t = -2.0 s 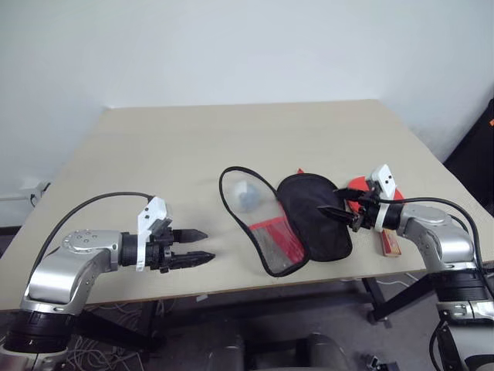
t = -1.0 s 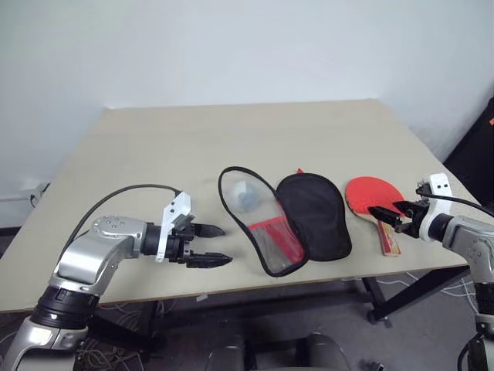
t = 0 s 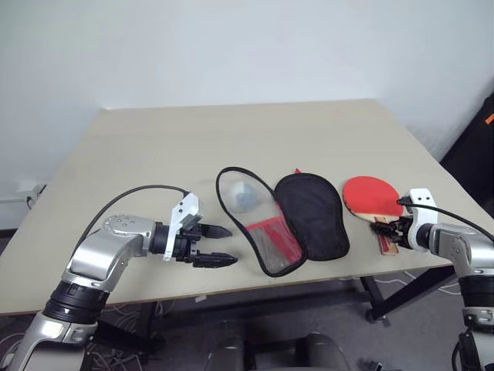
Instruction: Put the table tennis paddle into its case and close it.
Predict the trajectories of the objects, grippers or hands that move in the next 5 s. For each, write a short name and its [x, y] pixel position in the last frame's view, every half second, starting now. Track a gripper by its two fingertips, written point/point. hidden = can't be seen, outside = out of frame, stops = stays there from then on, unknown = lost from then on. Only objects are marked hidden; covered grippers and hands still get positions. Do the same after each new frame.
red table tennis paddle: [374, 207] [365, 201] [364, 176] [324, 183] [307, 200] [296, 205] stops
red and black paddle case: [285, 220] [277, 223] [278, 223] [277, 223] [272, 222] [269, 221] [273, 219] [292, 212] [304, 213] stops
blue and white plush zipper charm: [245, 196] [237, 196] [237, 196] [236, 196] [232, 196] [231, 196] [231, 196] [234, 197] hidden hidden [239, 196]
left gripper: [232, 234]/[239, 260] [232, 231]/[239, 259] [232, 231]/[239, 258] [234, 229]/[240, 256] [235, 227]/[242, 253] [235, 227]/[242, 253] [239, 222]/[247, 247] [268, 198]/[278, 220] [304, 187]/[318, 202] [282, 192]/[293, 198] [284, 221]/[292, 221]
right gripper: [370, 226]/[387, 225] [370, 222]/[382, 222] [366, 199]/[377, 198] [324, 206]/[335, 205] [308, 221]/[318, 220] [296, 225]/[310, 223] [311, 190]/[332, 191] [382, 69]/[408, 83] [361, 100]/[386, 108] [348, 127]/[373, 133] [345, 136]/[370, 142]

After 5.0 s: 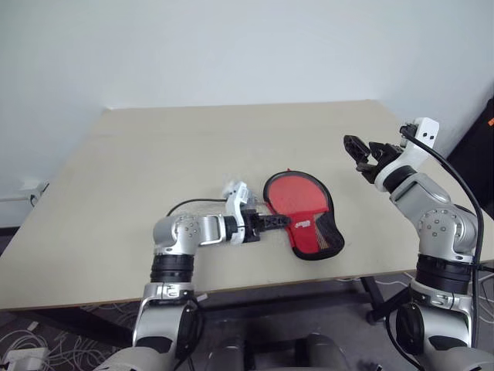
red table tennis paddle: [298, 206] [298, 206] [298, 206] [304, 206] [310, 208] stops
red and black paddle case: [303, 213] [305, 213] [303, 213] [308, 215] [314, 217] stops
blue and white plush zipper charm: [239, 196] [241, 196] [238, 196] [244, 196] stops
left gripper: [284, 221]/[292, 221] [294, 228]/[311, 222] [267, 229]/[286, 218] [277, 227]/[298, 215] [286, 228]/[307, 216] [295, 230]/[315, 218] [302, 228]/[311, 223] [303, 230]/[308, 226] [297, 226]/[301, 222] [298, 226]/[303, 222] [299, 223]/[306, 217]
right gripper: [345, 136]/[370, 142] [350, 138]/[376, 145] [352, 142]/[377, 149] [349, 144]/[375, 150] [350, 148]/[375, 154] [347, 148]/[372, 154] [346, 148]/[371, 154] [346, 148]/[371, 155] [346, 148]/[371, 154] [347, 148]/[374, 154] [344, 149]/[370, 155]

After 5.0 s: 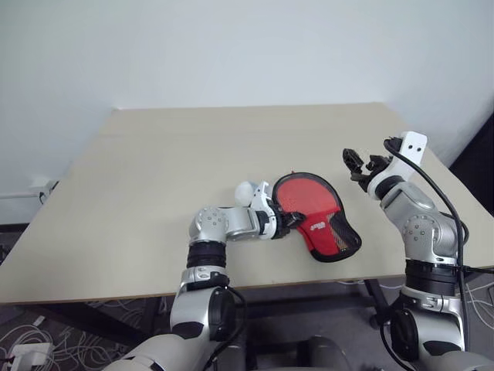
red table tennis paddle: [310, 206] [310, 206] [313, 207] [316, 208] [316, 208] [315, 207] [315, 216] [303, 228] [301, 246] [300, 250] [298, 251]
red and black paddle case: [315, 216] [315, 216] [318, 217] [320, 217] [320, 217] [320, 216] [321, 225] [306, 239] [304, 258] [302, 262] [300, 262]
blue and white plush zipper charm: [248, 196] [247, 196] [252, 197] [257, 197] [257, 198] [258, 199] [257, 201] [252, 203] stops
left gripper: [299, 223]/[306, 217] [294, 229]/[310, 212] [299, 231]/[318, 214] [308, 235]/[327, 221] [310, 235]/[324, 224] [313, 236]/[318, 233] [314, 245]/[320, 243] [289, 257]/[295, 255] [285, 277]/[292, 277] [285, 278]/[292, 278] [274, 256]/[284, 256]
right gripper: [344, 149]/[370, 155] [344, 150]/[370, 155] [345, 152]/[371, 157] [346, 159]/[371, 164] [347, 175]/[372, 179] [353, 175]/[377, 181] [344, 176]/[370, 180] [343, 182]/[368, 184] [336, 183]/[361, 182] [331, 187]/[356, 185] [325, 192]/[349, 189]

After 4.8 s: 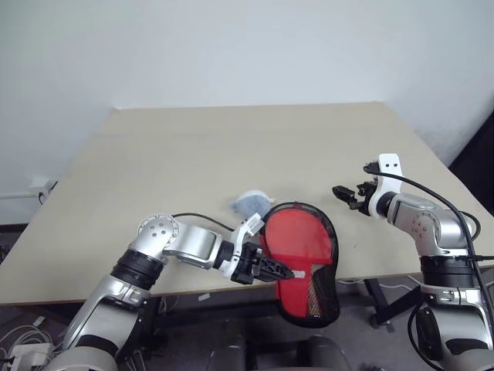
blue and white plush zipper charm: [252, 206] [252, 206] [252, 206] [252, 209] [252, 212] [253, 215] [256, 210] [262, 202] [280, 186] [305, 180] [318, 192]
left gripper: [286, 276]/[295, 276] [258, 226]/[267, 227] [238, 180]/[246, 182] [245, 190]/[253, 192] [252, 199]/[261, 203] [255, 208]/[264, 212] [259, 203]/[266, 204] [265, 195]/[271, 193] [284, 180]/[289, 176] [309, 175]/[314, 172] [323, 185]/[330, 185]
right gripper: [333, 188]/[357, 186] [313, 199]/[336, 193] [295, 209]/[314, 199] [290, 215]/[305, 209] [285, 221]/[295, 218] [282, 226]/[288, 225] [283, 227]/[289, 226] [283, 229]/[289, 227] [282, 232]/[288, 230] [282, 233]/[288, 231] [278, 238]/[284, 236]

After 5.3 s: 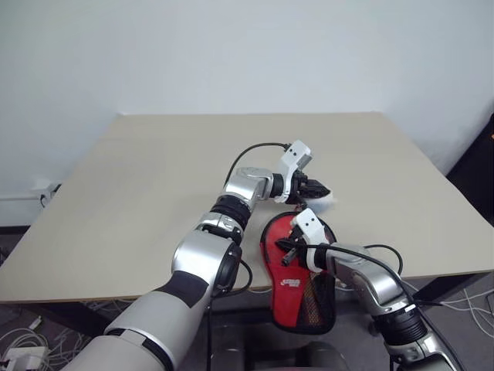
blue and white plush zipper charm: [318, 199] [326, 201] [328, 199] hidden [324, 198] [324, 197] [327, 199] [343, 208] [356, 224] [365, 252] [369, 286]
left gripper: [323, 190]/[331, 192] [312, 189]/[322, 192] [274, 178]/[282, 181] [281, 213]/[286, 227] [308, 245]/[312, 260] [306, 246]/[308, 253] [304, 247]/[305, 254] [306, 247]/[308, 254] [309, 248]/[312, 255] [311, 249]/[314, 256] [313, 249]/[316, 256]
right gripper: [275, 243]/[281, 240] [275, 243]/[281, 241] [282, 232]/[289, 229] [295, 190]/[310, 185] [311, 175]/[327, 173] [306, 192]/[320, 190] [313, 203]/[322, 201] [335, 210]/[343, 209] [351, 227]/[360, 224] [359, 257]/[369, 250] [364, 293]/[374, 283]

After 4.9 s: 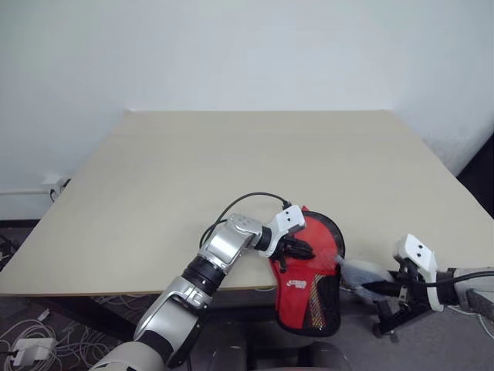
red table tennis paddle: [306, 258] [309, 259] [311, 259] [312, 260] [311, 260] [309, 259] [308, 258] [308, 257] [311, 238] [314, 212] [313, 214]
red and black paddle case: [306, 270] [310, 270] [311, 271] [312, 271] [311, 271] [309, 270] [309, 270] [309, 270] [311, 249] [315, 221] [314, 222]
blue and white plush zipper charm: [367, 279] [381, 313] [378, 327] [366, 325] [342, 311] [312, 358] [311, 353] [314, 352] [318, 329] [333, 301] [330, 300]
left gripper: [313, 249]/[316, 256] [314, 250]/[317, 256] [315, 250]/[318, 257] [316, 249]/[319, 256] [314, 248]/[318, 255] [304, 245]/[307, 252] [275, 247]/[277, 254] [271, 247]/[273, 254] [271, 249]/[273, 256] [267, 250]/[270, 256] [252, 241]/[255, 247]
right gripper: [360, 285]/[371, 276] [377, 322]/[385, 309] [375, 342]/[382, 320] [366, 341]/[372, 310] [360, 283]/[365, 257] [348, 221]/[362, 210] [326, 230]/[341, 227] [327, 230]/[337, 231] [334, 210]/[341, 212] [339, 184]/[347, 184] [330, 181]/[347, 179]

